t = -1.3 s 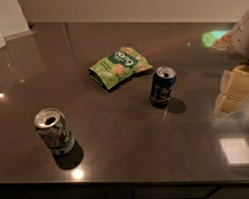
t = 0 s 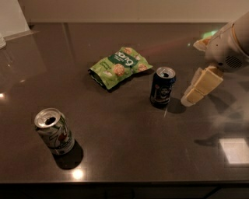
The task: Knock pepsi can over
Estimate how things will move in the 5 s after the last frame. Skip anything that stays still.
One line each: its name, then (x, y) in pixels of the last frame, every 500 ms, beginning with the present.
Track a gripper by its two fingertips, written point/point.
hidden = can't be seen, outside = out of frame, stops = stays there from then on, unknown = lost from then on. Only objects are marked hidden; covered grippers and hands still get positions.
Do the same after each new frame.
dark blue Pepsi can: (163, 87) (163, 87) (163, 87) (163, 87) (163, 87) (163, 87) (163, 86) (167, 80) (172, 76) (175, 79) (175, 85)
robot gripper: (185, 103)/(195, 45) (171, 101)/(183, 50) (161, 100)/(174, 53) (158, 102)/(171, 56) (156, 104)/(169, 59) (154, 102)/(164, 65) (154, 94)/(162, 75) (159, 86)/(166, 68) (163, 82)/(168, 65) (167, 87)/(171, 69) (168, 93)/(171, 74)

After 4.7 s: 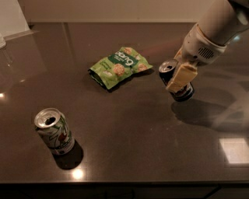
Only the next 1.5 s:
dark blue Pepsi can: (176, 80) (174, 87) (172, 90) (171, 93)
robot gripper: (169, 89)/(172, 70) (168, 95)/(170, 77) (167, 100)/(168, 81) (166, 104)/(166, 84)

